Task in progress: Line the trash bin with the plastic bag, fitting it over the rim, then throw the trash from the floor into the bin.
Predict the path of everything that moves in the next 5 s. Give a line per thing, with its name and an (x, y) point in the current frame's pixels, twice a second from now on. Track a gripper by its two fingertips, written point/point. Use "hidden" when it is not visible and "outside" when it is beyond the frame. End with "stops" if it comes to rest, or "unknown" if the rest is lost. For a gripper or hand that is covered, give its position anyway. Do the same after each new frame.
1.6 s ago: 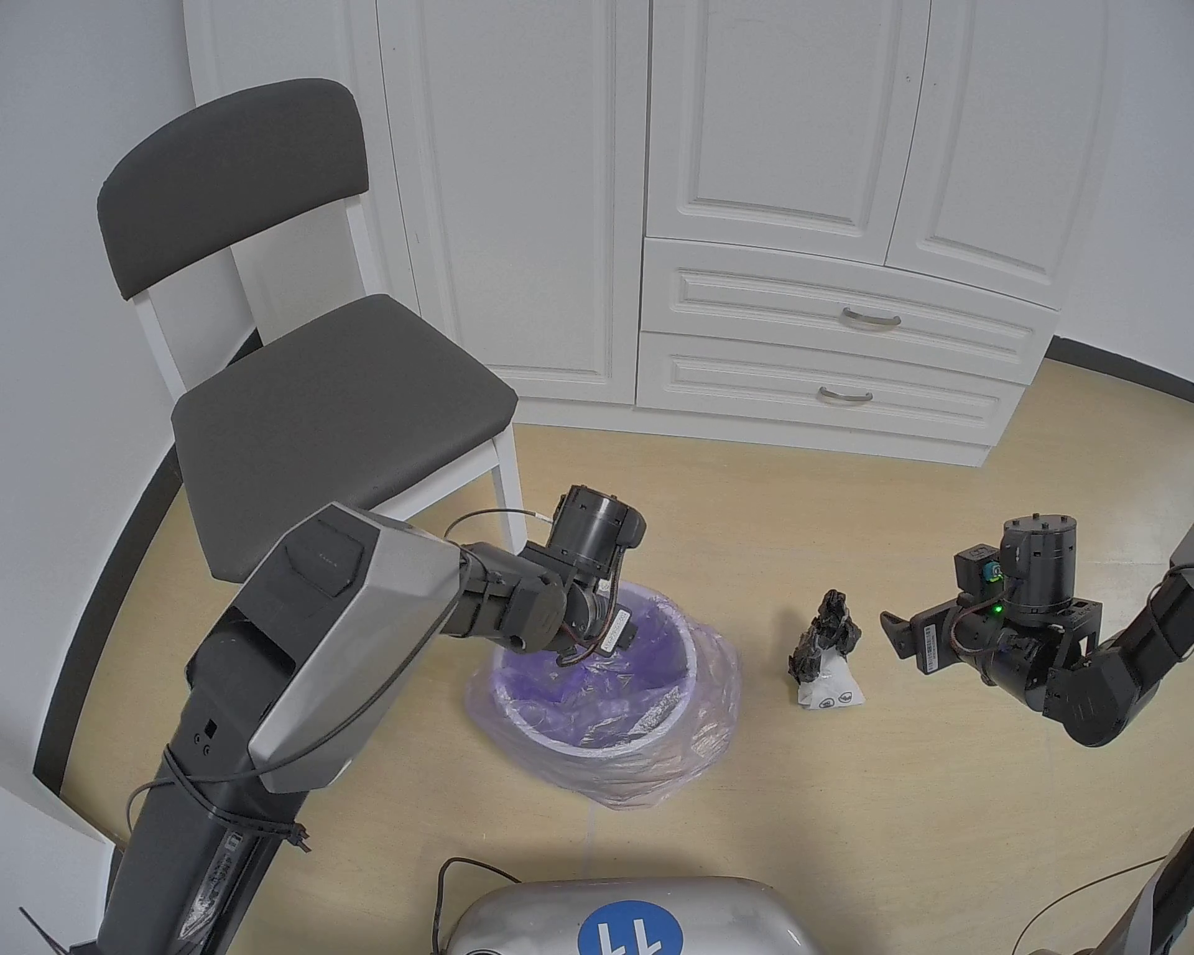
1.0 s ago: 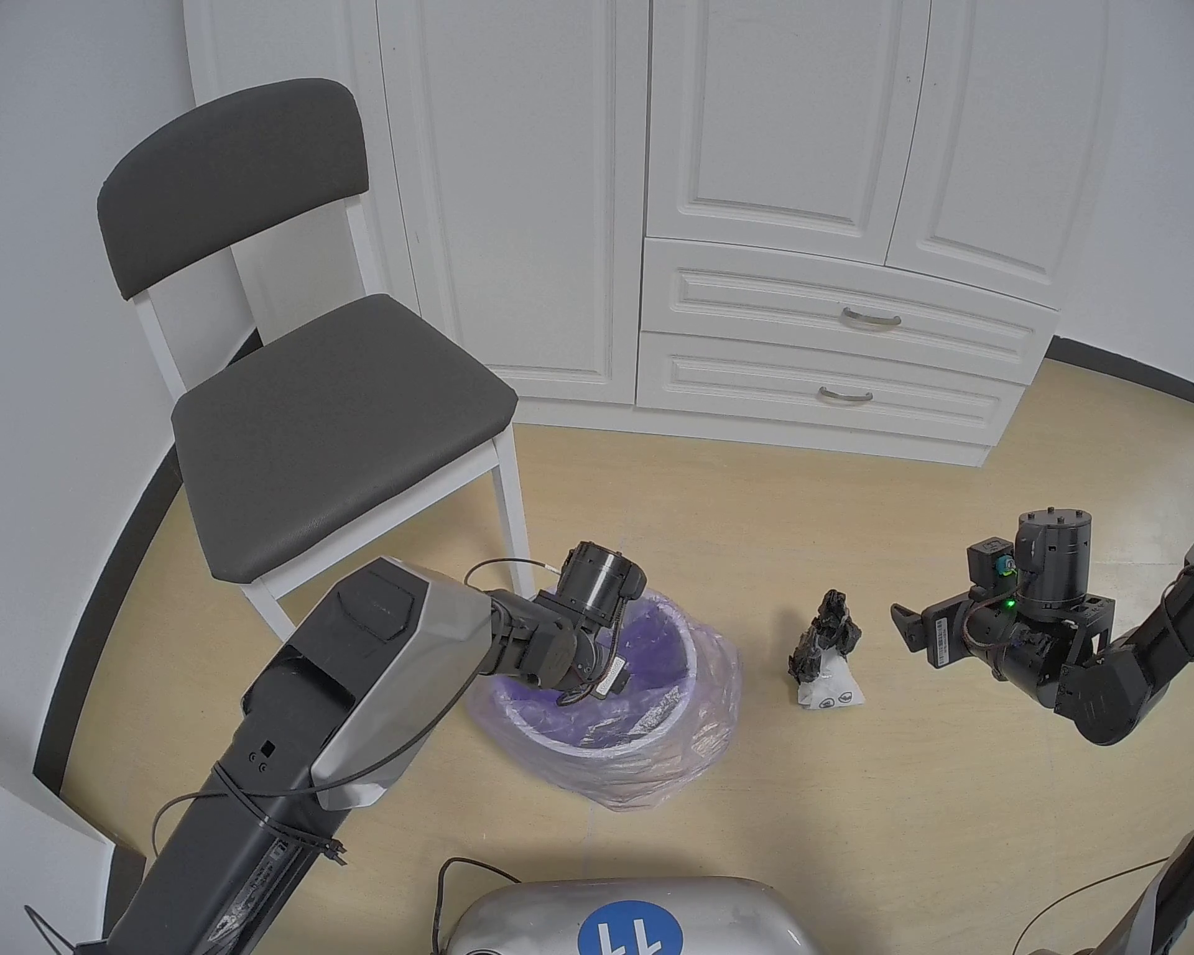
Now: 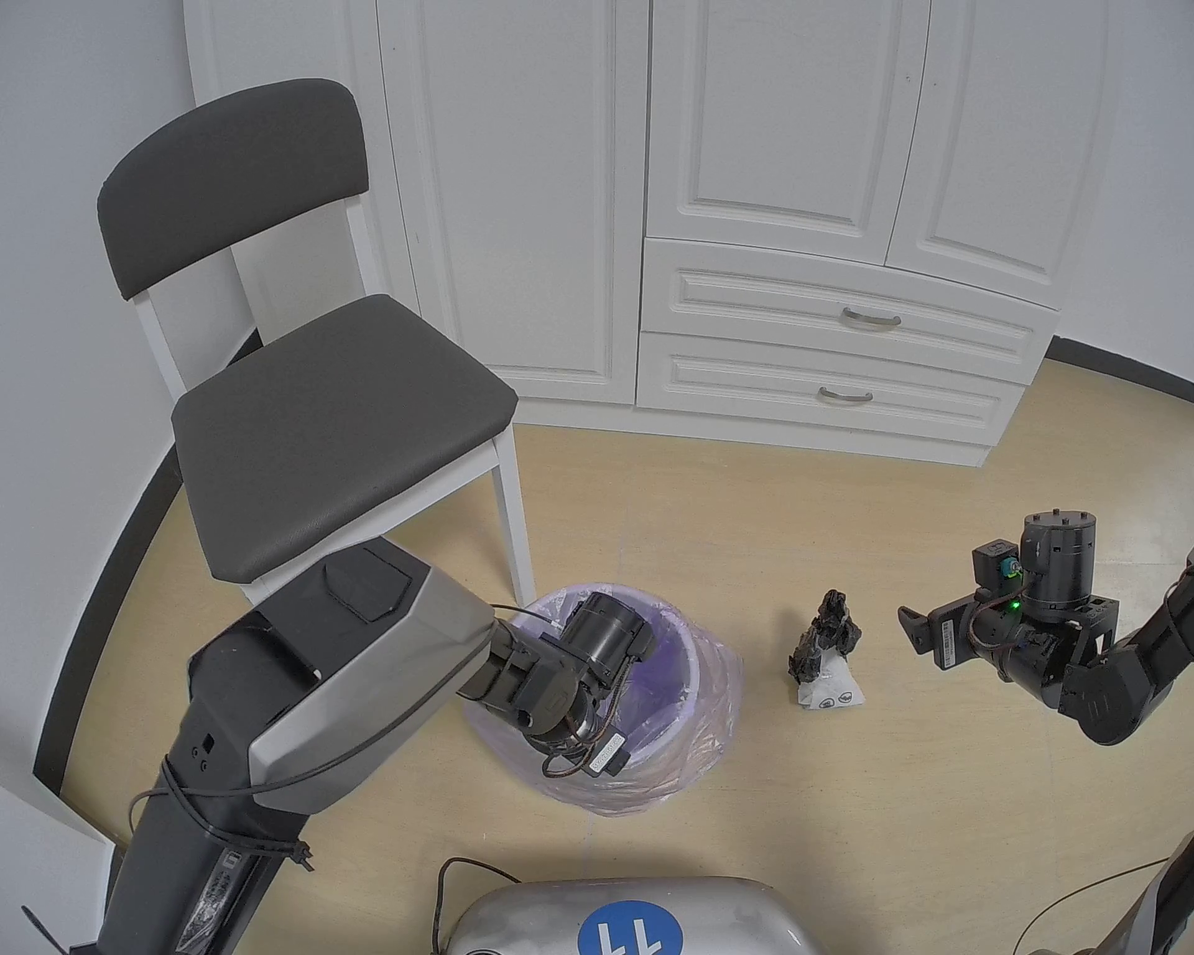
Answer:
robot's left gripper: (539, 706)/(608, 757) (537, 679)/(610, 729) (497, 655)/(564, 704) (497, 685)/(565, 740) (497, 697)/(564, 755) (503, 690)/(569, 744) (504, 690)/(566, 747) (484, 714)/(553, 775) (453, 690)/(539, 744) (380, 622)/(479, 665) (356, 611)/(456, 653)
robot's right gripper: (907, 611)/(987, 579) (905, 615)/(985, 581) (899, 623)/(979, 588) (898, 627)/(978, 591) (898, 636)/(977, 598) (895, 640)/(974, 602) (890, 645)/(969, 606) (789, 634)/(874, 591) (662, 593)/(754, 561) (559, 698)/(646, 674) (570, 698)/(650, 682)

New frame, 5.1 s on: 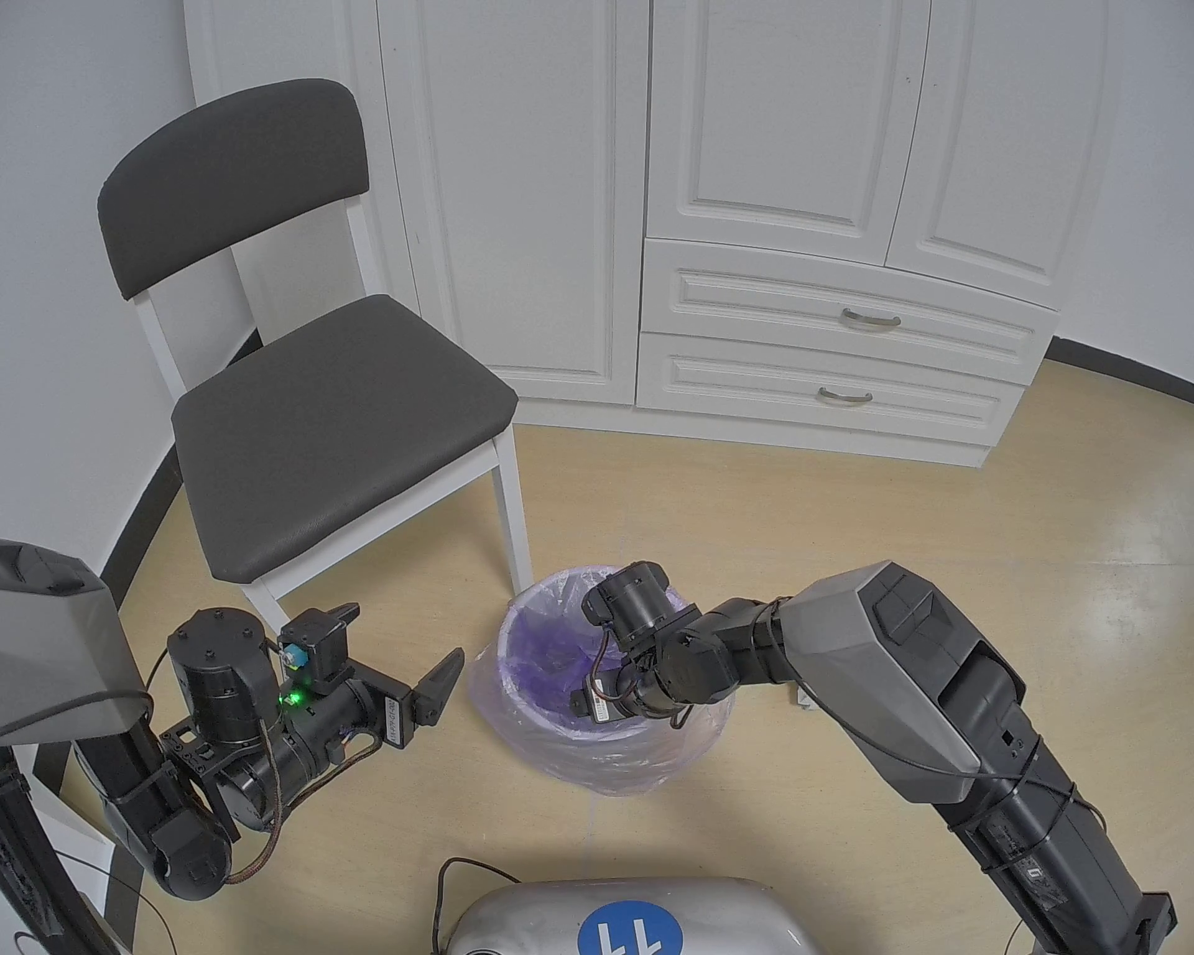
robot's left gripper: (355, 610)/(455, 652) (356, 609)/(456, 651) (356, 609)/(456, 653) (356, 608)/(456, 651) (356, 608)/(456, 652) (357, 609)/(457, 653) (359, 611)/(459, 656) (382, 654)/(476, 700) (395, 725)/(481, 765) (353, 727)/(444, 759) (323, 707)/(415, 734)
robot's right gripper: (580, 705)/(659, 688) (604, 752)/(687, 726) (557, 696)/(641, 680) (557, 719)/(639, 705) (561, 749)/(645, 730) (558, 753)/(640, 735) (560, 755)/(643, 738) (618, 772)/(706, 748) (716, 618)/(795, 613) (736, 612)/(806, 612) (723, 666)/(790, 654)

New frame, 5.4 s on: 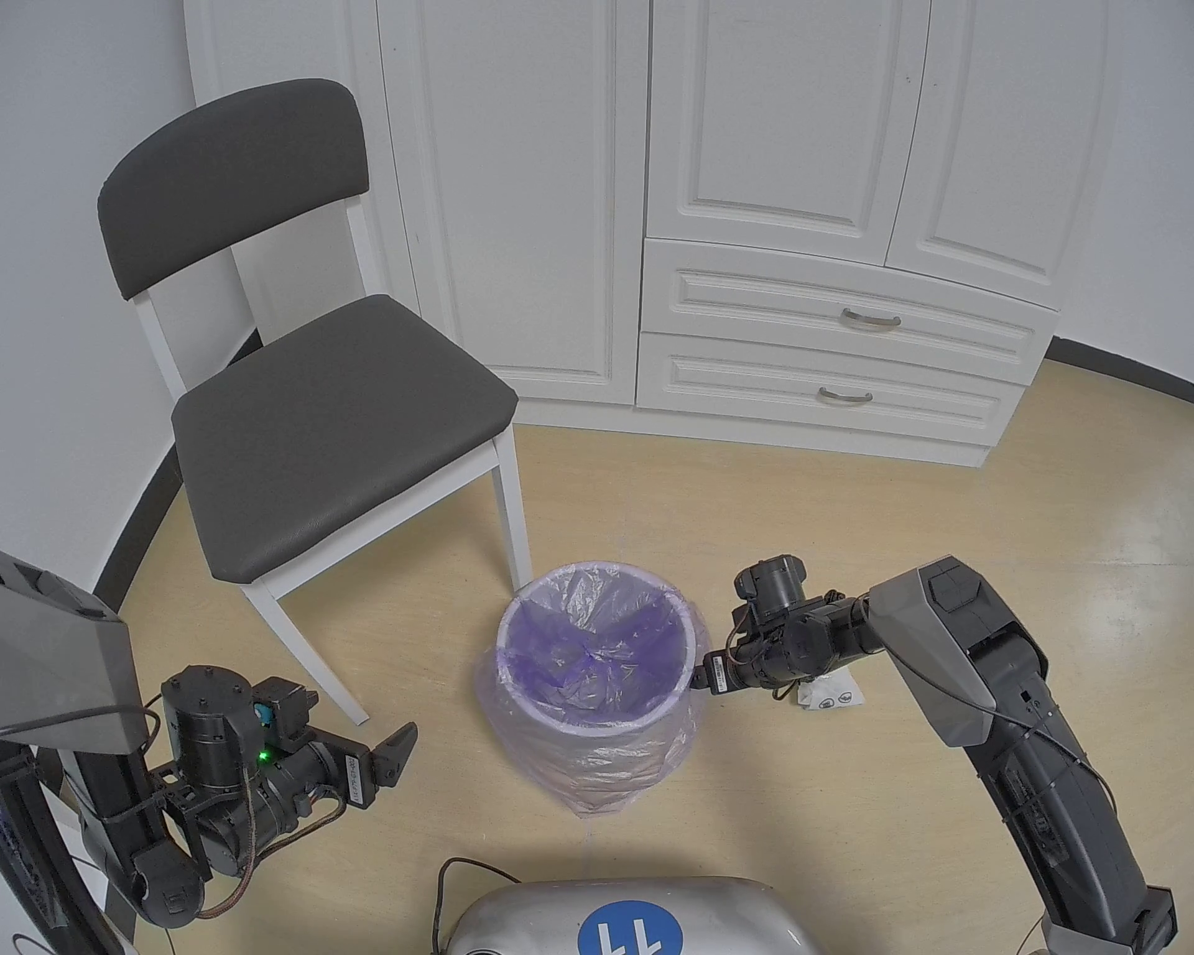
robot's left gripper: (315, 698)/(409, 727) (322, 706)/(415, 737) (356, 660)/(436, 693) (382, 613)/(452, 643) (395, 621)/(462, 651) (415, 617)/(477, 646) (446, 650)/(502, 682) (445, 657)/(500, 689) (408, 659)/(466, 690) (378, 676)/(443, 715) (360, 654)/(443, 702)
robot's right gripper: (689, 681)/(752, 667) (694, 696)/(757, 684) (721, 673)/(787, 666) (720, 649)/(787, 649) (724, 650)/(791, 652) (721, 643)/(786, 647) (720, 673)/(785, 675) (709, 687)/(773, 690) (738, 663)/(804, 667) (783, 653)/(854, 650) (843, 633)/(917, 622)

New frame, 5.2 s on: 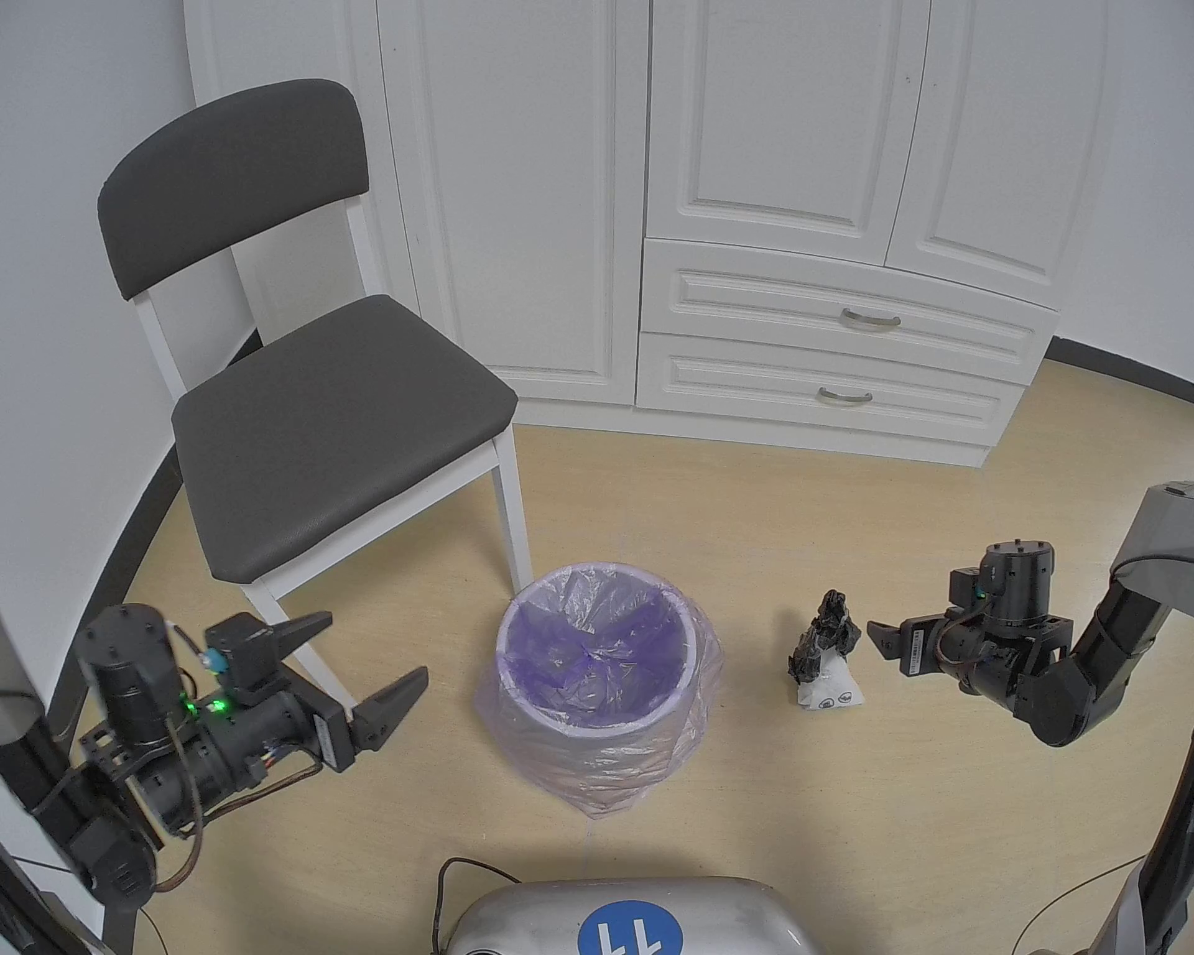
crumpled black and white trash: (826, 655) (826, 655) (826, 655) (826, 655) (826, 655) (826, 655) (826, 655) (825, 655) (822, 627) (838, 597) (807, 571)
robot's left gripper: (327, 619)/(420, 671) (259, 585)/(356, 644) (250, 584)/(347, 640) (251, 589)/(348, 644) (251, 590)/(349, 645) (254, 592)/(352, 647) (254, 592)/(352, 647) (254, 592)/(352, 648) (262, 599)/(360, 655) (264, 600)/(362, 658) (257, 593)/(357, 653)
robot's right gripper: (875, 627)/(949, 615) (884, 586)/(952, 579) (844, 522)/(908, 529) (810, 601)/(870, 608) (808, 622)/(866, 629) (801, 622)/(857, 628) (800, 628)/(856, 634) (810, 629)/(849, 634) (834, 613)/(838, 614) (852, 586)/(855, 586) (845, 532)/(849, 531)

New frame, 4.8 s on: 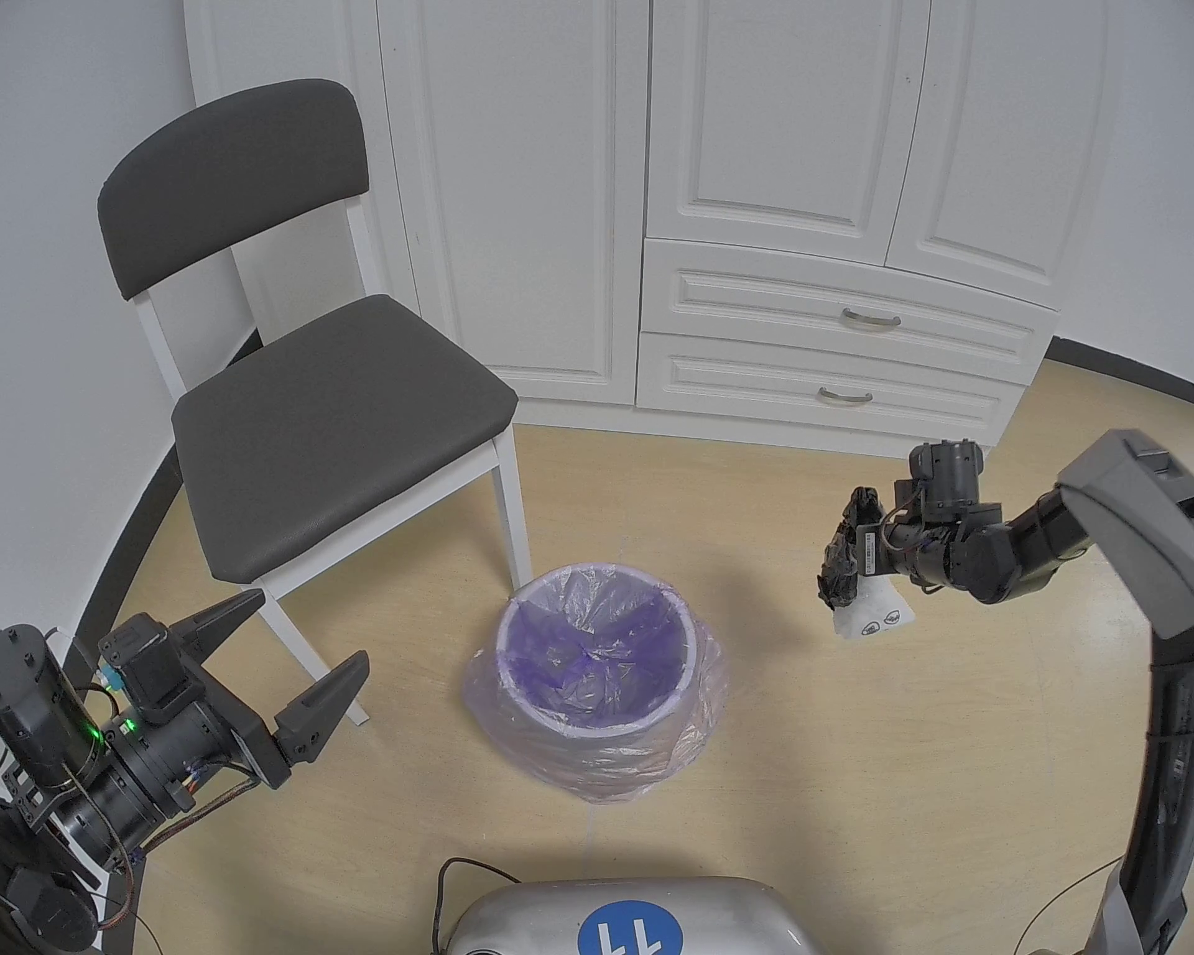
crumpled black and white trash: (864, 569) (722, 575) (625, 598) (591, 627) (601, 653) (599, 652) (598, 652) (593, 663) (588, 669) stops
robot's left gripper: (260, 597)/(359, 655) (252, 589)/(353, 651) (250, 587)/(352, 651) (250, 587)/(352, 651) (250, 586)/(352, 650) (252, 587)/(354, 652) (261, 591)/(364, 659) (261, 590)/(364, 658) (258, 587)/(361, 656) (247, 585)/(352, 648) (220, 590)/(328, 646)
robot's right gripper: (871, 542)/(874, 541) (747, 539)/(752, 538) (628, 558)/(633, 557) (603, 613)/(608, 614) (615, 638)/(619, 638) (610, 634)/(614, 634) (606, 637)/(610, 637) (606, 646)/(628, 646) (583, 649)/(653, 644) (669, 618)/(751, 584) (908, 532)/(995, 509)

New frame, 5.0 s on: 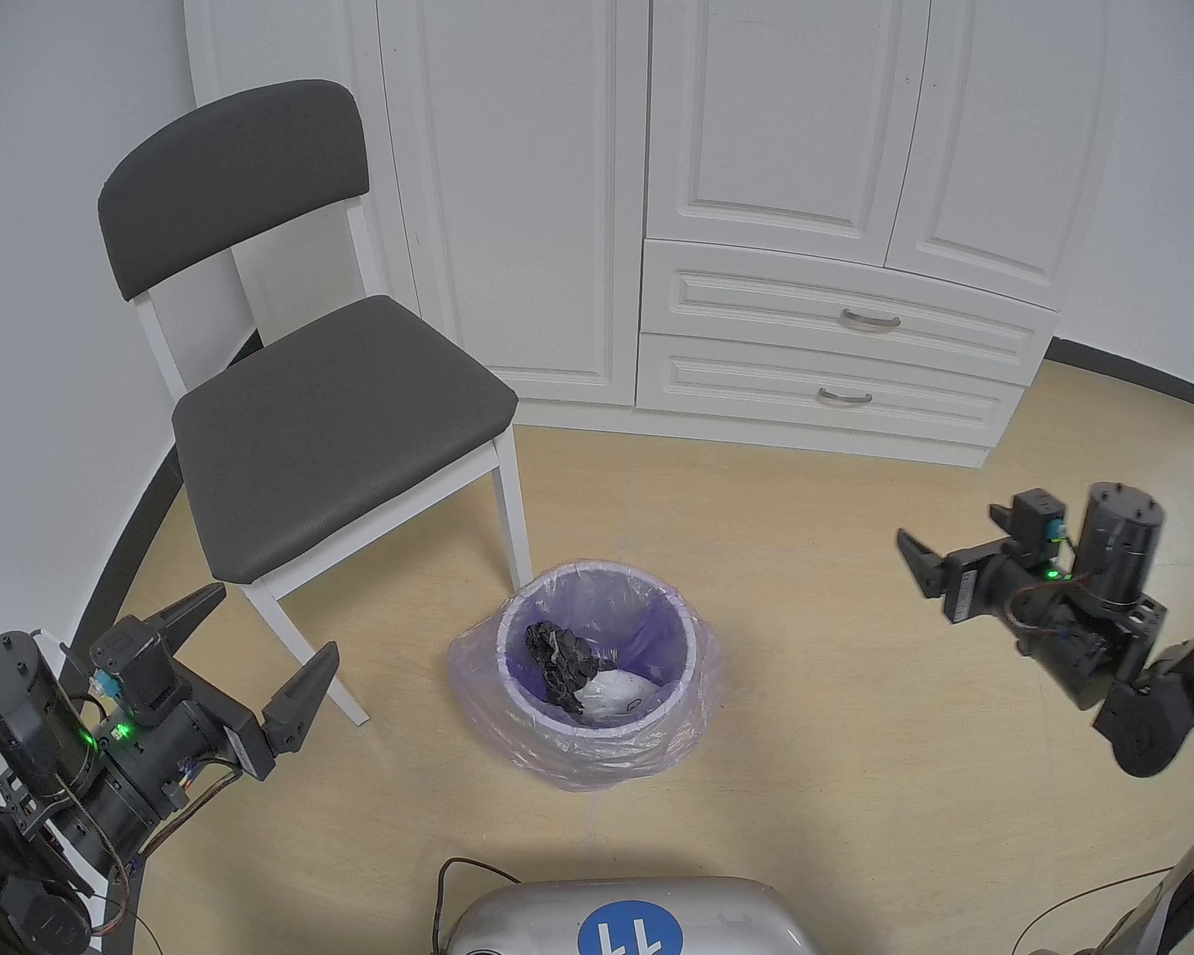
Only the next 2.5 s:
robot's left gripper: (220, 590)/(328, 646) (102, 603)/(201, 653) (13, 673)/(99, 714) (41, 789)/(129, 825) (48, 800)/(132, 838) (48, 800)/(132, 839)
robot's right gripper: (908, 532)/(995, 509) (1122, 510)/(1191, 519) (1191, 678)/outside (1138, 783)/(1192, 758) (1116, 810)/(1179, 760) (1123, 801)/(1185, 762)

